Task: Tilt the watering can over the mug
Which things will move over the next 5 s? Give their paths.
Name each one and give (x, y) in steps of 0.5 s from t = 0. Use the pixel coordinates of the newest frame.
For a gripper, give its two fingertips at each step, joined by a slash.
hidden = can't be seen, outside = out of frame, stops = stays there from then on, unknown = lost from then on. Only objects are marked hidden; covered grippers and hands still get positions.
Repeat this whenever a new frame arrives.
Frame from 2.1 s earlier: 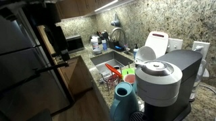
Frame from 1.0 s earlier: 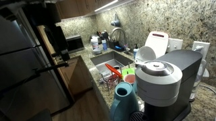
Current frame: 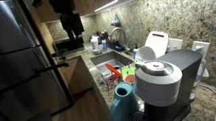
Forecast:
gripper: (81, 44)/(73, 40) (87, 50)/(81, 46) (84, 52)/(80, 48) (78, 54)/(77, 50) (88, 62)/(86, 55) (88, 61)/(86, 56) (94, 67)/(90, 61) (105, 70)/(100, 65) (113, 69)/(107, 65) (116, 69)/(110, 65) (116, 69)/(110, 65)

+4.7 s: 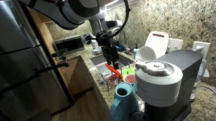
gripper: (116, 69)/(110, 65) (115, 72)/(109, 67) (109, 89)/(104, 82) (116, 101)/(109, 91) (118, 103)/(111, 93) (118, 104)/(111, 93) (120, 108)/(112, 96) (121, 111)/(113, 99) (125, 110)/(114, 99) (126, 113)/(114, 102) (127, 110)/(112, 102)

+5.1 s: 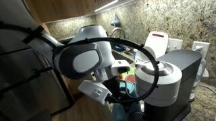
teal watering can: (127, 104) (127, 104) (127, 102) (128, 100) (128, 98) (128, 97) (127, 95) (127, 94) (127, 94) (126, 93) (125, 91)
gripper: (127, 111)/(111, 103) (123, 112)/(115, 108) (122, 108)/(120, 107) (125, 103)/(124, 102) (127, 100)/(126, 99) (127, 98)/(126, 97) (127, 94)/(126, 93) (127, 90)/(126, 89) (127, 91)/(126, 90) (128, 89)/(126, 89) (128, 86)/(127, 85)

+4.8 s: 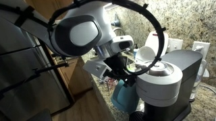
teal watering can: (126, 92) (124, 90) (121, 88) (119, 88) (119, 90) (119, 92) (120, 92) (119, 92) (118, 93) (119, 94) (119, 94)
gripper: (128, 88)/(127, 87) (128, 84)/(127, 83) (128, 81)/(127, 81) (131, 81)/(130, 80) (135, 84)/(133, 84) (133, 86)/(131, 85) (132, 86)/(131, 86) (133, 87)/(132, 86) (135, 87)/(134, 87) (135, 89)/(133, 88) (134, 91)/(133, 90)

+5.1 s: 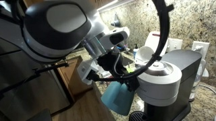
teal watering can: (120, 94) (122, 94) (123, 94) (124, 94) (127, 94) (127, 94) (128, 92) (129, 91) (130, 91) (130, 91) (132, 92)
gripper: (133, 91)/(132, 90) (130, 96)/(129, 96) (135, 98)/(134, 97) (138, 104)/(137, 103) (140, 106)/(139, 104) (140, 104)/(140, 103) (138, 104)/(138, 103) stops

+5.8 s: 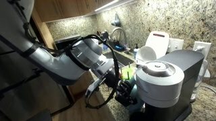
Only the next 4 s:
teal watering can: (135, 93) (135, 94) (134, 94) (133, 95) (133, 95) (130, 95) (127, 93) (125, 94) (125, 95)
gripper: (137, 105)/(137, 104) (136, 106)/(136, 104) (134, 108)/(134, 106) outside/(137, 117) outside/(135, 118) outside/(133, 116) outside/(131, 116) outside/(128, 115) outside/(132, 118)

